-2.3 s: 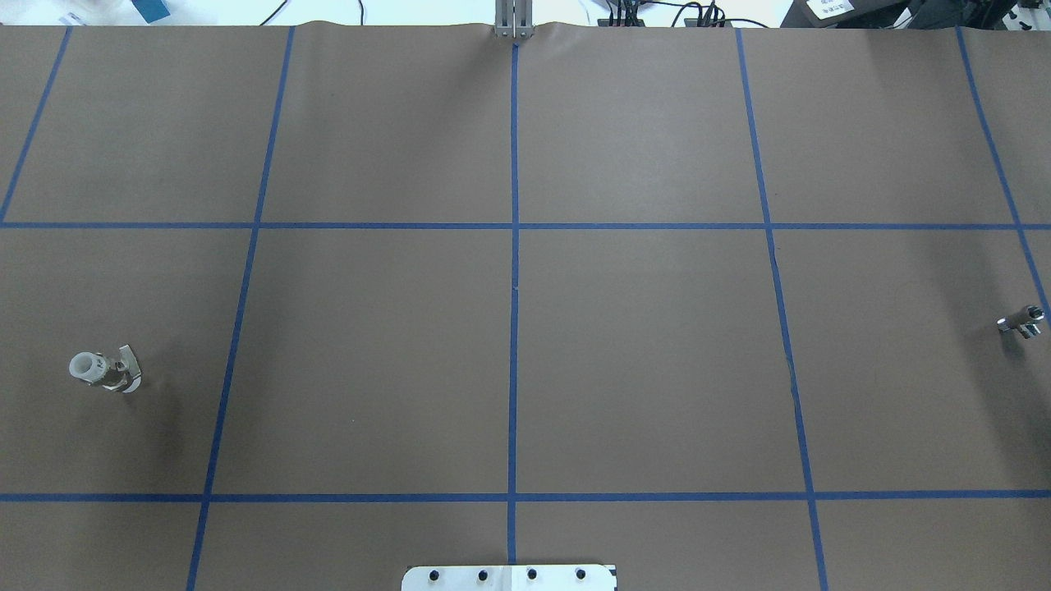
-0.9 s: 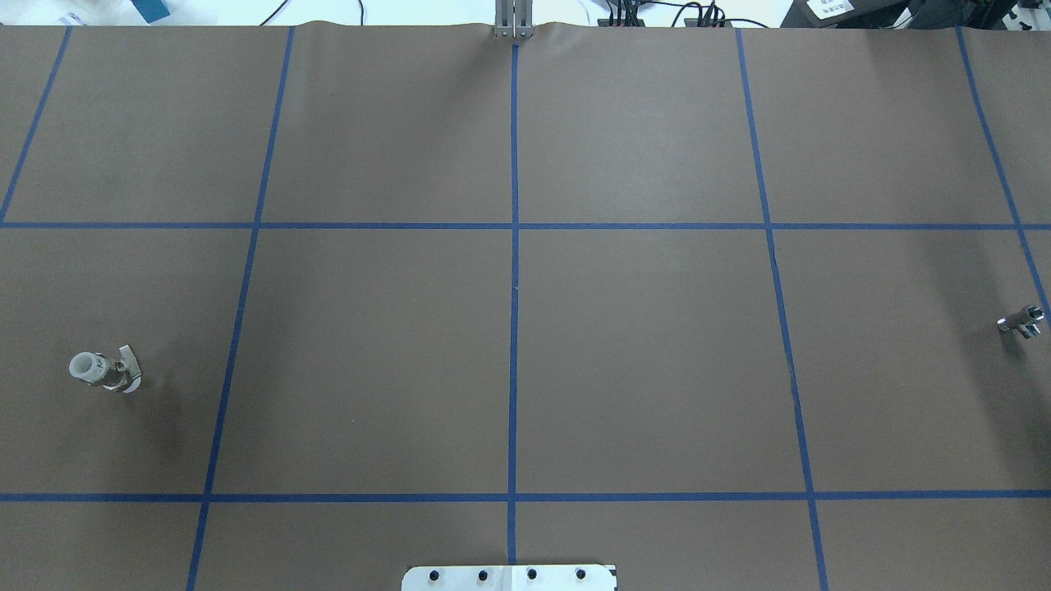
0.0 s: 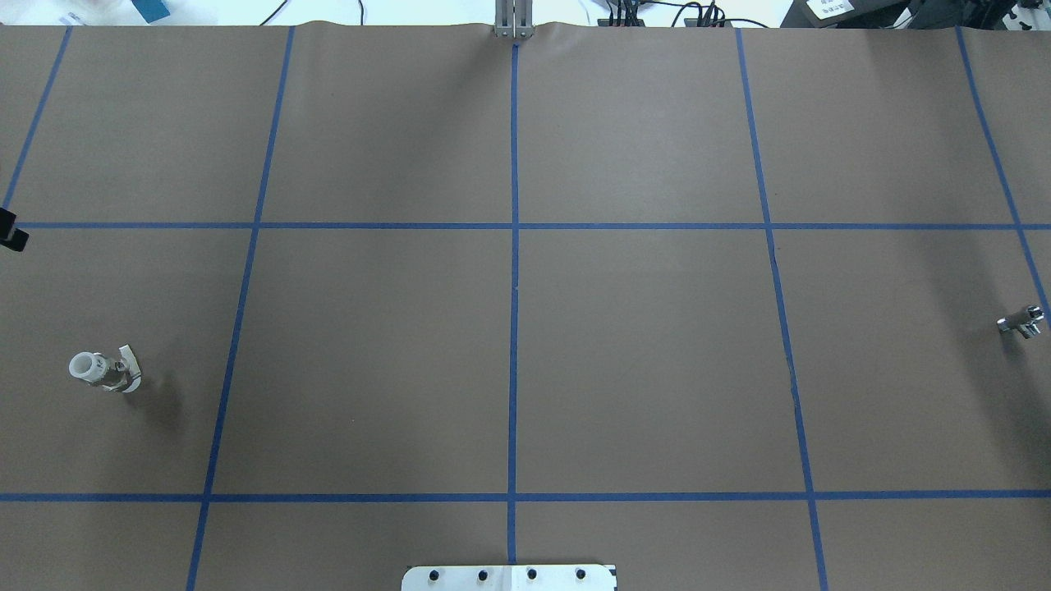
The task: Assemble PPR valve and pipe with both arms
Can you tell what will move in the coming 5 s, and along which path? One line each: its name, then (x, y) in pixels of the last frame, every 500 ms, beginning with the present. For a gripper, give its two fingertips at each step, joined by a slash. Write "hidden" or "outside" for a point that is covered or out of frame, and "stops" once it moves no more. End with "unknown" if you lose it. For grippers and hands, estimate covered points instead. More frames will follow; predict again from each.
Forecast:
white PPR valve: (107, 369) (107, 369) (107, 369) (107, 369) (107, 369) (109, 371) (122, 372) (297, 313) (464, 262) (510, 259) (514, 265)
robot's left gripper: outside/(22, 248) (20, 322)/(87, 330) (50, 346)/(116, 353) (66, 351)/(129, 359) (75, 358)/(128, 364) (83, 362)/(117, 366) (98, 362)/(133, 365) (279, 298)/(316, 297) (447, 252)/(480, 248) (491, 251)/(522, 248) (493, 258)/(523, 255)

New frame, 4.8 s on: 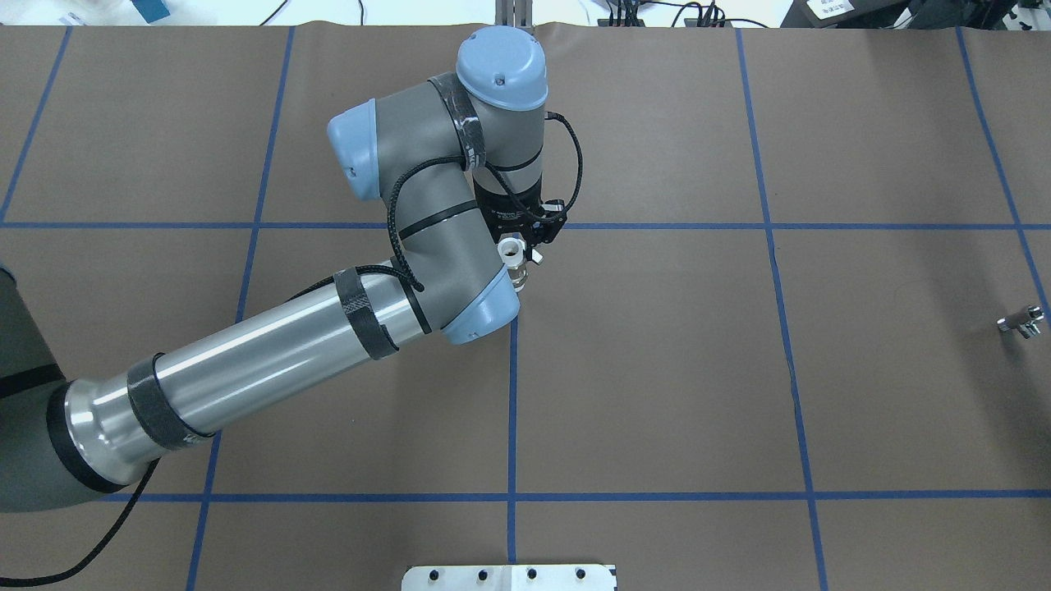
robot's left gripper: (493, 256)/(524, 253) (494, 262)/(524, 260) (482, 261)/(539, 257) (460, 240)/(523, 235) (295, 212)/(366, 220) (199, 194)/(272, 209) stops
robot's right gripper: outside outside outside outside outside outside (1020, 307)/outside (997, 318)/(1041, 300) (991, 323)/(1028, 307) (991, 328)/(1018, 316) (996, 328)/(1013, 320)

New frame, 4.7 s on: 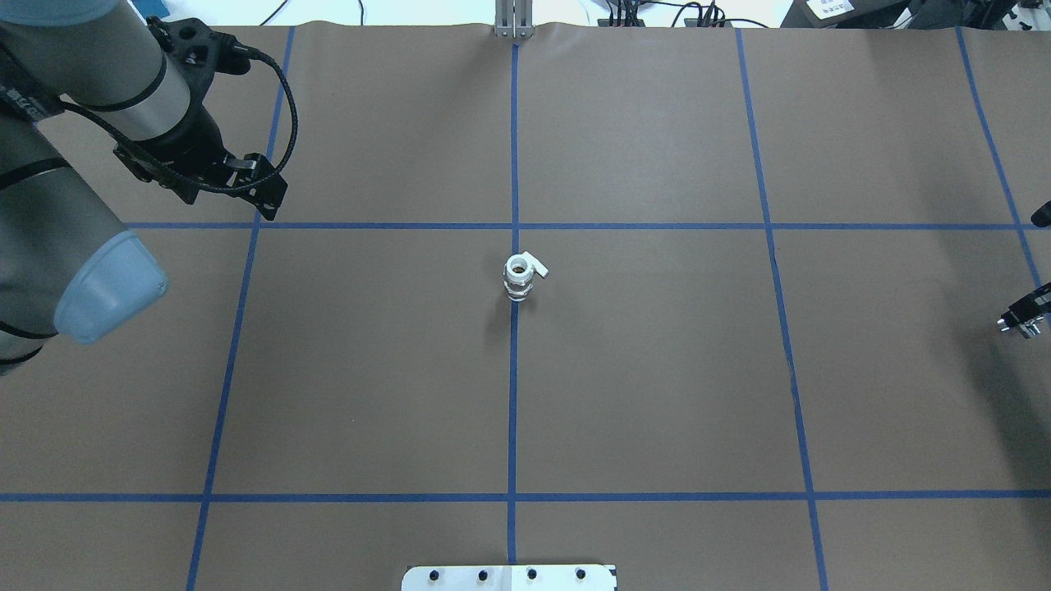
chrome pipe fitting: (1021, 322) (1014, 289) (999, 245) (846, 174) (626, 205) (522, 217) (504, 220) (508, 228) (511, 235) (514, 243) (517, 247)
robot's left gripper: (197, 197)/(270, 212) (197, 197)/(270, 212) (194, 195)/(268, 210) (130, 187)/(202, 207) (77, 190)/(148, 213) stops
robot's right gripper: (992, 329)/(1018, 317) (997, 325)/(1009, 319) (982, 254)/(997, 249) (842, 162)/(862, 160) (596, 201)/(618, 203) (492, 224)/(512, 227) (492, 231)/(512, 234) (504, 239)/(524, 242) (504, 247)/(523, 250) (503, 255)/(522, 257) (508, 258)/(527, 261)

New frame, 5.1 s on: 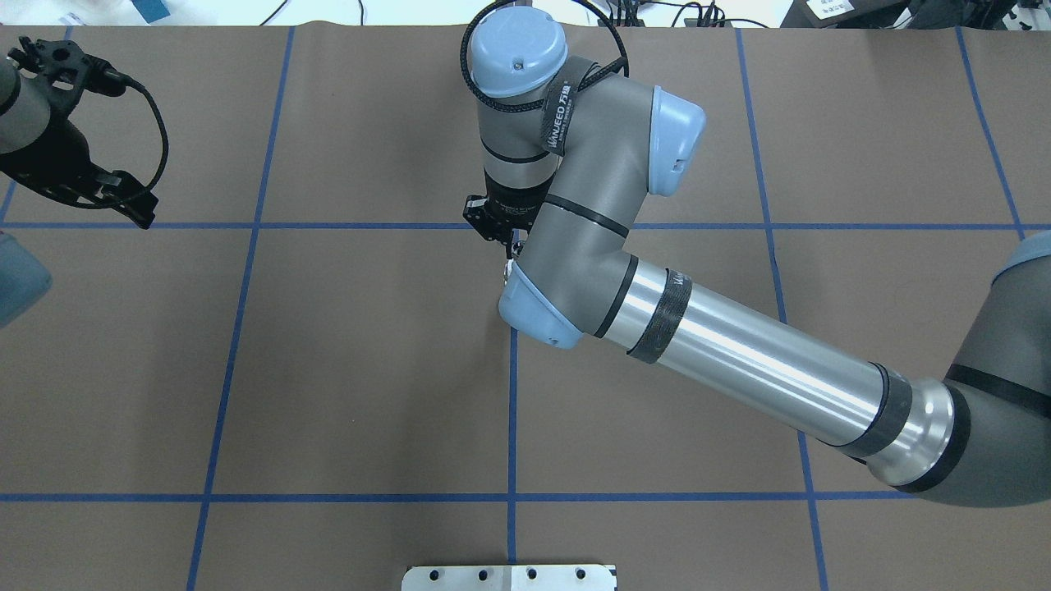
robot's right gripper: (508, 258)/(526, 261) (505, 257)/(524, 260) (505, 257)/(525, 260) (491, 253)/(540, 260) (484, 249)/(549, 259) (485, 249)/(550, 259) (485, 249)/(547, 259) (486, 250)/(543, 262) stops

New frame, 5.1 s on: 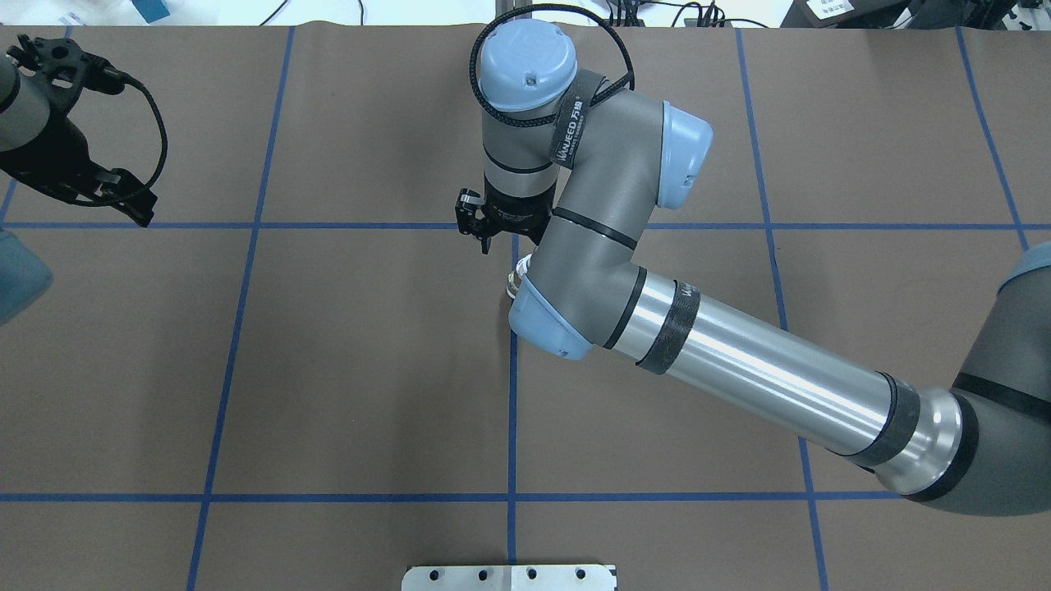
robot's left gripper: (75, 197)/(145, 219) (75, 197)/(144, 219) (74, 197)/(144, 219) (74, 197)/(144, 219) (74, 197)/(144, 219) (75, 197)/(144, 219) (74, 195)/(143, 217) (64, 188)/(134, 211) outside/(48, 187) outside outside
robot's right gripper: (483, 253)/(537, 265) (479, 255)/(534, 267) (472, 255)/(527, 266) (468, 255)/(523, 266) (466, 255)/(516, 265) (473, 259)/(493, 263) (477, 237)/(491, 241) (592, 164)/(655, 181) (820, 146)/(888, 143) (1001, 196)/outside outside

